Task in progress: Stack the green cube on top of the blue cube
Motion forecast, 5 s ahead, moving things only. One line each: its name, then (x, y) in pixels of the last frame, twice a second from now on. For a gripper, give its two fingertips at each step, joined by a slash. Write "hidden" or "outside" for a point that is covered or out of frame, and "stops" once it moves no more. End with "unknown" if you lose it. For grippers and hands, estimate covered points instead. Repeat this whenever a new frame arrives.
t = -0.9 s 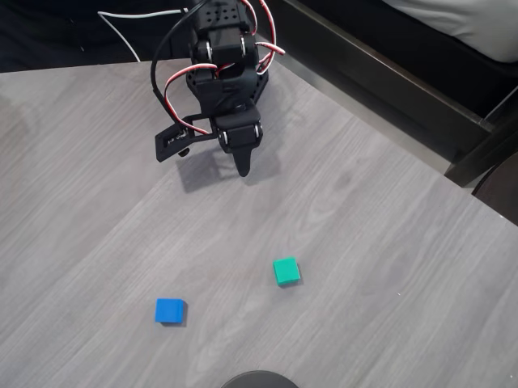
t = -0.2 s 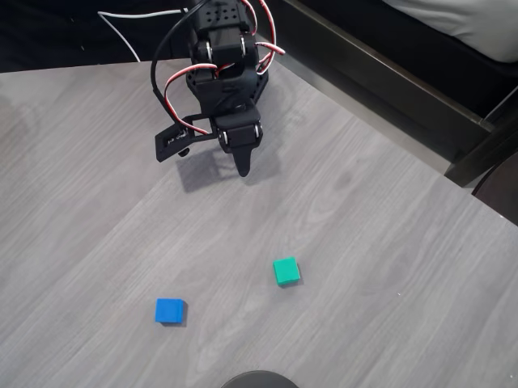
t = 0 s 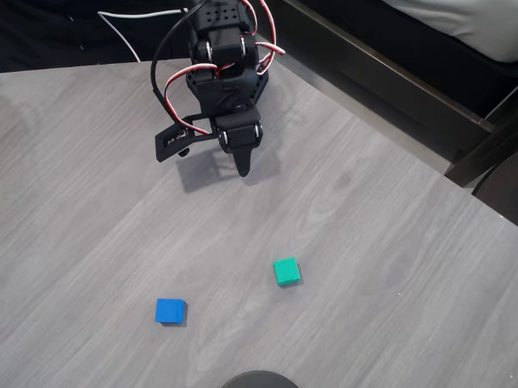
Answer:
green cube: (286, 271) (286, 271) (286, 271) (286, 271) (286, 271) (286, 271) (286, 271) (286, 271) hidden (251, 276) (190, 288)
gripper: (241, 173)/(241, 173) (241, 173)/(241, 173) (241, 173)/(241, 173) (221, 180)/(228, 184) (238, 211)/(242, 219) (286, 237)/(294, 276) (290, 249)/(296, 286) (281, 253)/(287, 290) (281, 262)/(286, 291) (266, 265)/(267, 279) (159, 285)/(155, 300)

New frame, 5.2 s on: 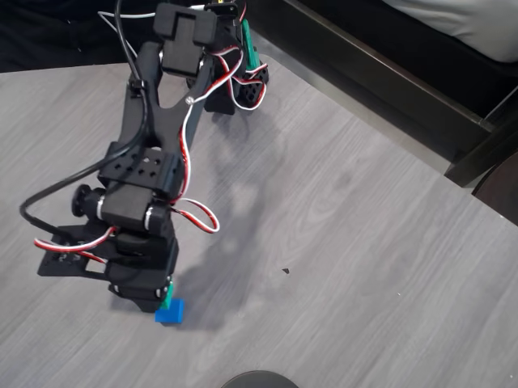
green cube: (158, 294) (159, 306) (165, 307) stops
gripper: (161, 286)/(157, 301) (165, 298)/(161, 313) (173, 299)/(170, 314) (172, 300)/(168, 316) (168, 300)/(162, 327) (166, 288)/(158, 318) (241, 173)/(242, 174) (237, 173)/(237, 173) (247, 178)/(247, 178) (245, 172)/(245, 172) (245, 172)/(245, 172)

